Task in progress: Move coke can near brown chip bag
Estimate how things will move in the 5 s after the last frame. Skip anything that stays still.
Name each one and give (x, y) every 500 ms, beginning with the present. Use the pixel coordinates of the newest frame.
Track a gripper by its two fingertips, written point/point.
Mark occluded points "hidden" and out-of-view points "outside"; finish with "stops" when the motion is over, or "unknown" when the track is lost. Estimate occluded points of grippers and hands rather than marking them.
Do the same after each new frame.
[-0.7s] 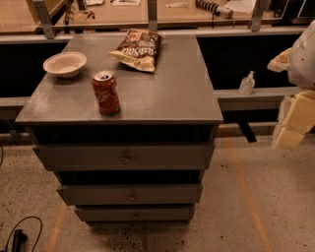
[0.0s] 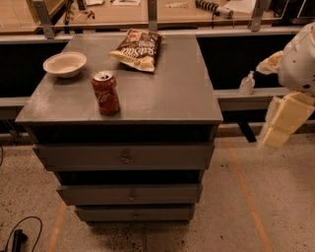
red coke can: (106, 93) (106, 93) (106, 93) (106, 93) (106, 93) (106, 93) (106, 93) (106, 93) (106, 93) (106, 93) (111, 87)
robot gripper with cream fingers: (263, 149)/(258, 68) (238, 143)/(239, 65) (213, 137)/(219, 62) (193, 131)/(205, 60) (169, 119)/(191, 57) (142, 102)/(173, 54) (125, 99)/(157, 59) (110, 103)/(141, 65) (101, 104)/(126, 68) (97, 99)/(112, 71) (105, 91)/(116, 70)

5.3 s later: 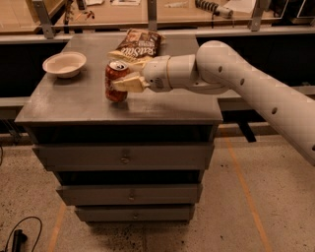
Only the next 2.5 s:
red coke can: (117, 81) (136, 67) (149, 59) (148, 62) (144, 65) (144, 64)
robot gripper with cream fingers: (113, 85)/(123, 66) (132, 70)/(142, 57) (144, 62)/(153, 52) (145, 65)/(151, 56) (142, 74)/(147, 64) (141, 81)/(152, 62)

